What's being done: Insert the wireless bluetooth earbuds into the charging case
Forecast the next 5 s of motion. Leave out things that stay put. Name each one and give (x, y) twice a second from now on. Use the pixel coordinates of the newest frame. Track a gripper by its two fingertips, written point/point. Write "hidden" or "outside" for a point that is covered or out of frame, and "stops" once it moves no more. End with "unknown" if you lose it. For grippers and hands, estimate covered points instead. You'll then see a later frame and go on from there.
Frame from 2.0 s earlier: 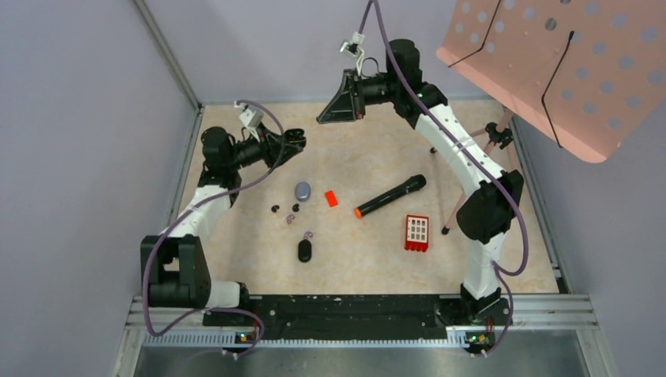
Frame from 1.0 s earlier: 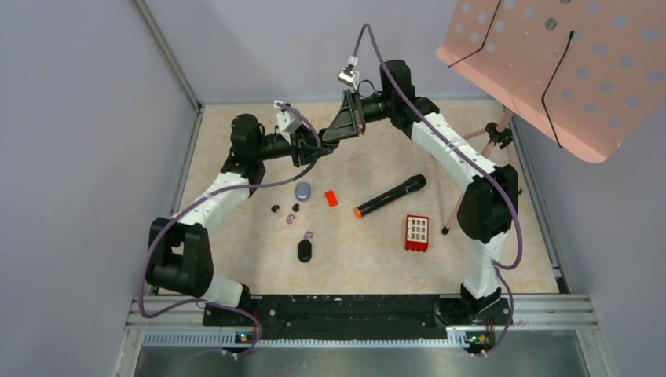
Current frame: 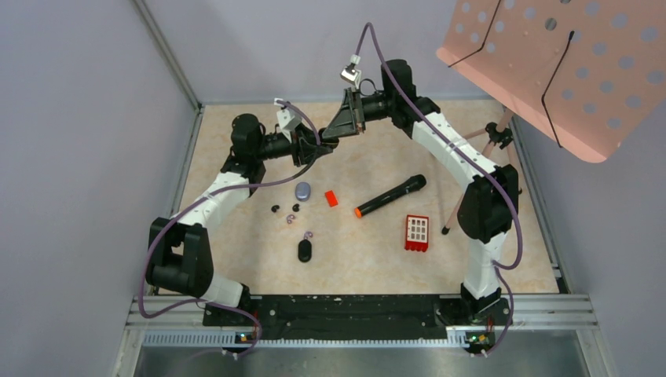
black earbud charging case: (328, 137) (327, 136) (327, 135) (319, 135) (300, 136) (284, 130) (281, 131) (279, 132) (274, 134) (268, 139) (270, 143)
black stemmed earbud: hidden hidden hidden hidden (343, 162) (347, 204) stops
robot's left gripper: (331, 142)/(333, 148) (330, 141)/(333, 147) (330, 140)/(332, 146) (328, 137)/(331, 142) (298, 141)/(303, 145) (286, 135)/(292, 139) (282, 136)/(288, 139) (281, 137)/(287, 140) (278, 138)/(284, 141) (271, 145)/(276, 146) (273, 150)/(278, 151)
robot's right gripper: (323, 136)/(324, 136) (324, 136)/(324, 136) (325, 134)/(326, 134) (324, 130)/(325, 130) (345, 161)/(345, 161) (347, 206)/(348, 206) (340, 198)/(342, 199) (344, 181)/(348, 182) (351, 180)/(352, 175) (350, 197)/(348, 192) (346, 203)/(343, 197)

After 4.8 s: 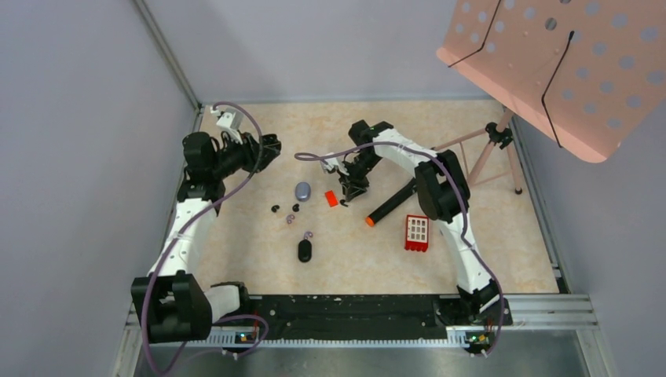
black earbud charging case: (270, 143) (270, 144) (270, 144) (270, 143) (270, 143) (274, 142) (299, 145) (314, 148) (320, 152) stops
black stemmed earbud: (343, 203) (343, 203) (343, 203) (343, 203) (343, 203) (343, 194) (340, 142) hidden hidden hidden hidden
black microphone with orange end: (398, 200) (406, 210) stops
robot's left gripper: (273, 149)/(278, 151) (272, 150)/(278, 152) (272, 150)/(277, 152) (272, 150)/(277, 151) (272, 150)/(277, 151) (273, 148)/(279, 149) (297, 151)/(301, 153) (321, 154)/(324, 158) (326, 158)/(328, 164) (325, 154)/(328, 160) (325, 152)/(328, 159)
robot's right gripper: (347, 201)/(344, 196) (346, 203)/(343, 198) (341, 206)/(339, 202) (342, 207)/(339, 201) (342, 205)/(340, 200) (345, 204)/(344, 201) (342, 144)/(343, 141) (329, 132)/(330, 128) (325, 135)/(326, 132) (322, 139)/(322, 135) (317, 144)/(318, 140)

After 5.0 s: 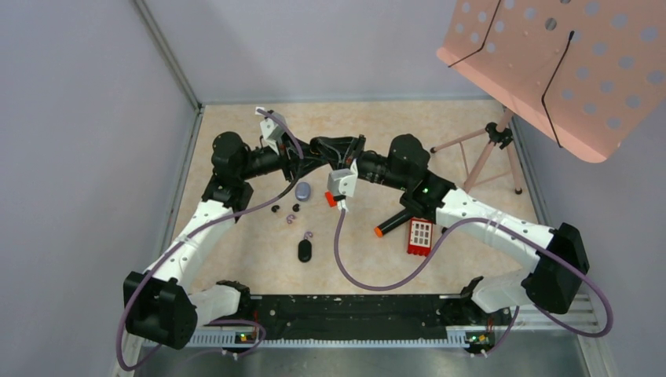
robot's right gripper: (317, 144)/(318, 140) (315, 144)/(315, 141) (315, 144)/(315, 140) (316, 147)/(316, 139) (316, 149)/(317, 131) (320, 167)/(319, 141) (320, 144)/(322, 131) (318, 150)/(321, 131) (319, 151)/(322, 130) (322, 168)/(321, 144) (333, 166)/(335, 143)

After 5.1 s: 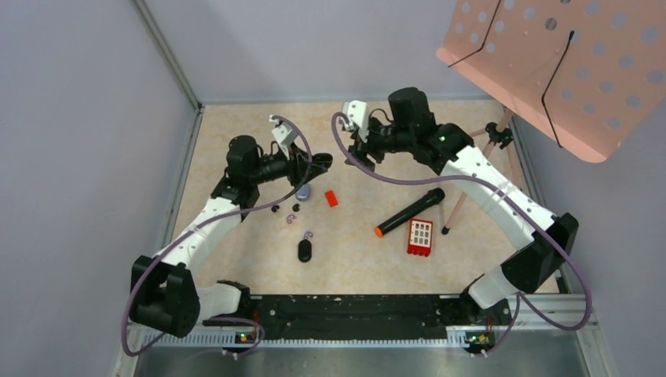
black earbud charging case: (323, 160) (346, 186) (361, 196) stops
robot's left gripper: (324, 163)/(327, 168) (355, 197)/(359, 198) (360, 201)/(365, 202) (344, 184)/(358, 188) (290, 166)/(306, 164) (290, 191)/(305, 187) (305, 201)/(321, 199) (277, 183)/(292, 179) (246, 180)/(261, 172) (240, 182)/(253, 174) (244, 183)/(255, 174)
robot's right gripper: (346, 160)/(352, 138) (373, 168)/(386, 152) (376, 165)/(389, 149) (372, 165)/(385, 150) (355, 168)/(365, 155) (344, 164)/(354, 155) (342, 165)/(352, 156) (337, 178)/(341, 164) (316, 190)/(312, 174) (312, 200)/(304, 184) (313, 206)/(304, 187)

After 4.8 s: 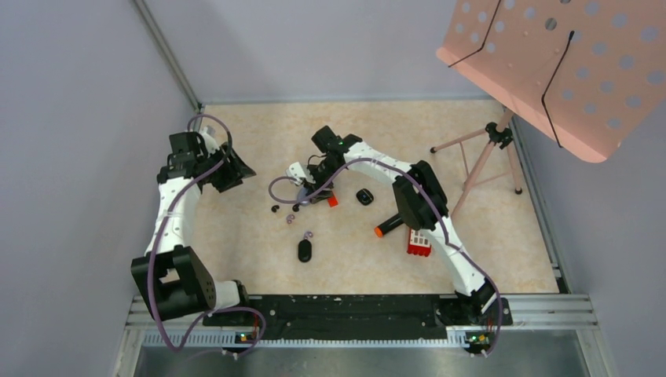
lavender earbud charging case: (304, 195) (305, 197) (306, 203) (308, 201) (316, 177) (318, 143) (318, 142) (319, 142) (322, 146) (326, 153) (331, 159)
robot's left gripper: (242, 182)/(254, 173) (246, 183)/(256, 174) (250, 182)/(259, 174) (253, 183)/(262, 175) (279, 172)/(289, 168) (317, 153)/(323, 159) (321, 148)/(327, 152) (323, 147)/(328, 150) (326, 147)/(329, 149) (327, 154)/(329, 160) (332, 159)/(333, 167)
robot's right gripper: (313, 204)/(305, 189) (311, 207)/(302, 189) (317, 212)/(309, 199) (314, 209)/(310, 200) (321, 175)/(319, 162) (327, 150)/(328, 135) (328, 149)/(329, 133) (327, 149)/(329, 133) (328, 152)/(329, 135) (339, 138)/(340, 119) (336, 160)/(335, 148)

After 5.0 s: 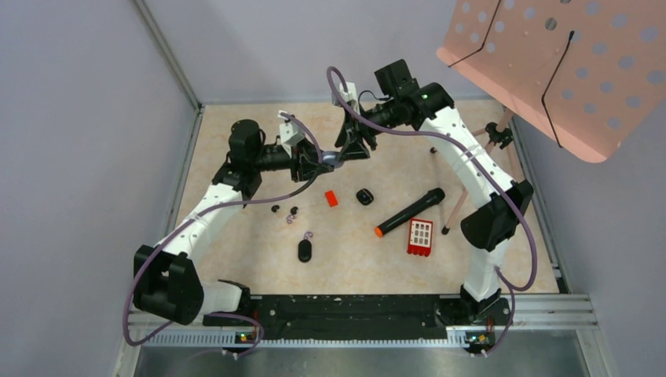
lavender earbud charging case: (331, 159) (329, 154) (328, 154) (327, 153) (327, 153) (330, 153) (316, 143) (280, 135) (251, 138) (240, 142) (243, 146)
robot's left gripper: (332, 158)/(333, 167) (332, 154)/(334, 162) (330, 157)/(334, 167) (329, 157)/(331, 163) (328, 157)/(331, 163) (329, 159)/(331, 166) (316, 152)/(319, 157) (281, 144)/(285, 146) (253, 147)/(258, 147) (244, 152)/(249, 151) (246, 155)/(251, 154)
robot's right gripper: (336, 160)/(335, 148) (336, 157)/(335, 151) (335, 157)/(335, 151) (335, 156)/(335, 150) (335, 157)/(335, 147) (337, 146)/(338, 137) (336, 144)/(337, 134) (339, 174)/(340, 168) (307, 213)/(306, 209) (304, 223)/(303, 219) (305, 233)/(303, 228)

